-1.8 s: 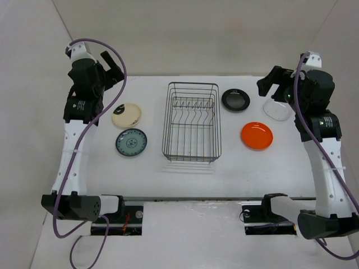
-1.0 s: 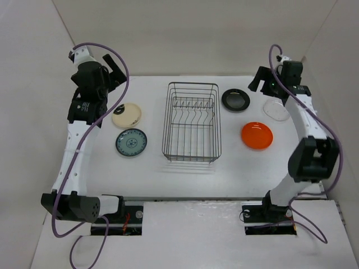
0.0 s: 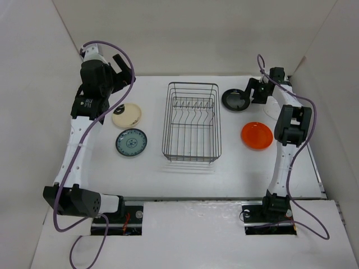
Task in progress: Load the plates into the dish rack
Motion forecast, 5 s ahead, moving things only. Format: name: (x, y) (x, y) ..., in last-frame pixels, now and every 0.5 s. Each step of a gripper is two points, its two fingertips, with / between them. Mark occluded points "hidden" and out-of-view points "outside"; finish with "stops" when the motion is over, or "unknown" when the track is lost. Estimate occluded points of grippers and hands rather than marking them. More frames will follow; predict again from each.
black plate: (236, 100) (235, 100) (235, 101) (232, 98) (224, 95) (217, 95) (217, 101) (216, 104) (211, 109) stops
robot's left gripper: (113, 80)/(133, 71) (115, 81)/(134, 72) (115, 81)/(135, 72) (114, 81)/(133, 72) (108, 86)/(128, 75) (102, 88)/(121, 75) (103, 88)/(122, 75) (104, 88)/(123, 75) (103, 88)/(122, 75) (105, 88)/(124, 75) (110, 85)/(129, 74)
robot's right gripper: (241, 98)/(251, 102) (242, 100)/(247, 103) (246, 103)/(246, 103) (265, 74)/(265, 74) (242, 72)/(242, 72) (229, 92)/(229, 92) (230, 95)/(230, 95) (227, 99)/(228, 99) (217, 98)/(231, 98) (274, 106)/(287, 117) (276, 114)/(285, 126)

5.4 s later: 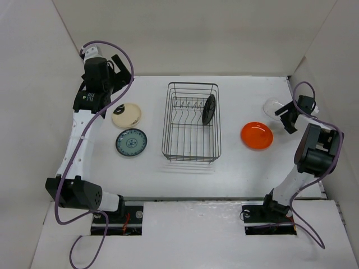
clear glass plate: (277, 109) (277, 109) (275, 108) (275, 106) (246, 98) (212, 95) (210, 96) (209, 100) (207, 103) (206, 106) (205, 109)
robot's left gripper: (109, 84)/(129, 73) (105, 84)/(124, 73) (102, 85)/(121, 73) (101, 85)/(120, 73) (104, 86)/(124, 74) (105, 86)/(124, 74) (106, 86)/(126, 74) (109, 85)/(128, 74) stops
robot's right gripper: (277, 115)/(285, 126) (281, 115)/(288, 123) (285, 119)/(285, 119) (287, 113)/(287, 113) (260, 73)/(260, 73) (226, 90)/(226, 90) (223, 91)/(223, 91) (221, 95)/(221, 95) (219, 97)/(219, 97) (216, 99)/(218, 99) (209, 98)/(223, 97)

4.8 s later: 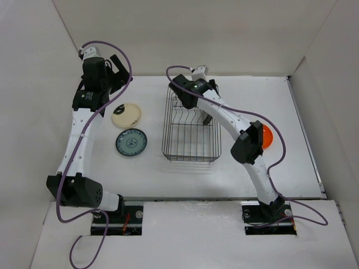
orange plate: (257, 136) (257, 136) (257, 136) (257, 136) (255, 132) (244, 120) (224, 99) (211, 92) (204, 98) (203, 99) (201, 101)
robot's left gripper: (109, 85)/(128, 74) (109, 85)/(128, 73) (116, 80)/(133, 69) (118, 90)/(130, 78) (116, 89)/(129, 77) stops
robot's right gripper: (210, 100)/(220, 98) (240, 104)/(258, 108) (264, 133)/(275, 143) (263, 140)/(271, 149) (266, 140)/(266, 140) (271, 129)/(271, 129) (247, 82)/(247, 82) (219, 88)/(219, 88) (214, 92)/(214, 92) (213, 93)/(213, 93) (210, 95)/(210, 95)

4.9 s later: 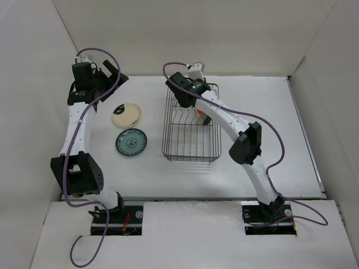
orange plate: (201, 101) (201, 102) (198, 107) stops
cream plate with dark patch: (127, 115) (127, 115) (127, 115) (127, 115) (127, 115) (127, 115) (131, 110) (143, 97) (156, 86) (176, 89) (195, 85)
robot's left gripper: (113, 90)/(127, 78) (113, 90)/(127, 78) (113, 90)/(127, 78) (106, 95)/(120, 81) (106, 126)/(117, 113) (115, 129)/(122, 122) (118, 121)/(119, 121) (115, 106)/(115, 105) (141, 89)/(142, 88) (149, 89)/(150, 89) (120, 100)/(134, 88)
robot's right gripper: (210, 95)/(210, 95) (208, 96)/(208, 96) (203, 99)/(206, 99) (197, 100)/(212, 96) (191, 100)/(209, 88) (191, 110)/(205, 94) (190, 112)/(203, 95) (191, 103)/(205, 92) (184, 85)/(195, 77) (173, 89)/(173, 89) (199, 77)/(200, 77)

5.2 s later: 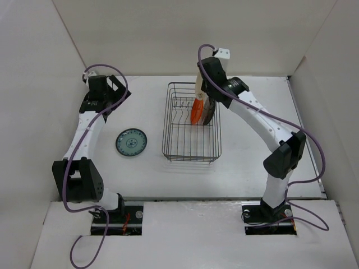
cream plate with dark patch: (201, 83) (199, 97) (194, 105) (194, 110) stops
blue patterned plate: (131, 142) (131, 142) (131, 142) (131, 142) (131, 142) (131, 142) (130, 134) (129, 126) (136, 114) (147, 108) (181, 93)
robot's left gripper: (114, 106)/(129, 93) (108, 112)/(123, 98) (108, 112)/(123, 98) (103, 130)/(116, 115) (115, 156)/(125, 140) (124, 160)/(128, 151) (124, 151)/(124, 150) (118, 136)/(119, 135) (130, 120)/(131, 120) (132, 119)/(135, 117) (119, 132)/(129, 120)
robot's right gripper: (209, 83)/(209, 83) (205, 97)/(206, 97) (198, 104)/(200, 104) (180, 102)/(198, 100) (179, 97)/(198, 91) (179, 103)/(197, 94) (179, 105)/(197, 96) (175, 109)/(191, 99) (157, 107)/(167, 97) (153, 107)/(153, 107) (191, 84)/(192, 84)

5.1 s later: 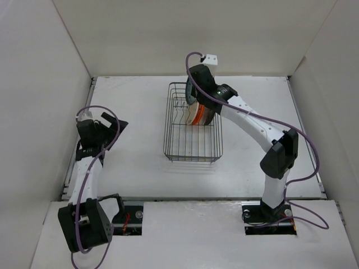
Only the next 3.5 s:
blue patterned plate: (191, 89) (193, 97) (186, 101) (187, 100) (188, 100) (187, 104) (186, 106) (186, 109)
robot's left gripper: (116, 137)/(126, 123) (112, 144)/(120, 129) (112, 144)/(121, 129) (112, 144)/(121, 129) (113, 144)/(121, 129) (113, 144)/(121, 129) (112, 143)/(121, 128) (103, 115)/(115, 101)
robot's right gripper: (198, 87)/(199, 87) (198, 97)/(199, 97) (191, 99)/(192, 99) (193, 98)/(194, 98) (195, 97)/(196, 98) (190, 102)/(195, 102) (185, 90)/(204, 92) (224, 88)/(248, 87)

